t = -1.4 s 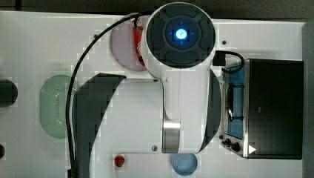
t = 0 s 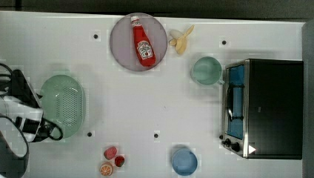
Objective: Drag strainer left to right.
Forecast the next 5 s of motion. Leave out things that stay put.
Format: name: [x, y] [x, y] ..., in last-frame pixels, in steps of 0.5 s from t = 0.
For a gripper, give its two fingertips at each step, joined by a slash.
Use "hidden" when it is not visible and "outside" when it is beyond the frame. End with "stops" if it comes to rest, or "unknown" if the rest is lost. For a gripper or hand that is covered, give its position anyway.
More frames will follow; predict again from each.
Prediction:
green oval strainer: [62, 106] [62, 106] [62, 106] [82, 104] [89, 102] [95, 100] [102, 98] [120, 99] [141, 100] [151, 101] [160, 102]
gripper: [46, 125]/[32, 97] [49, 127]/[44, 102] [64, 119]/[64, 97] [84, 118]/[86, 98] [86, 117]/[87, 98] [95, 114]/[96, 94] [118, 111]/[121, 91] [138, 113]/[138, 93] [157, 112]/[157, 92] [177, 113]/[175, 94] [183, 113]/[181, 94]

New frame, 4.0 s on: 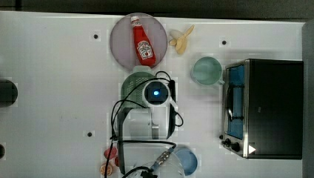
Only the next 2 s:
green oval strainer: [141, 100] [151, 101] [160, 102] [168, 102] [169, 102]
gripper: [157, 112]/[157, 92] [177, 113]/[175, 94] [183, 113]/[181, 94] [165, 116]/[156, 95] [163, 118]/[143, 95]

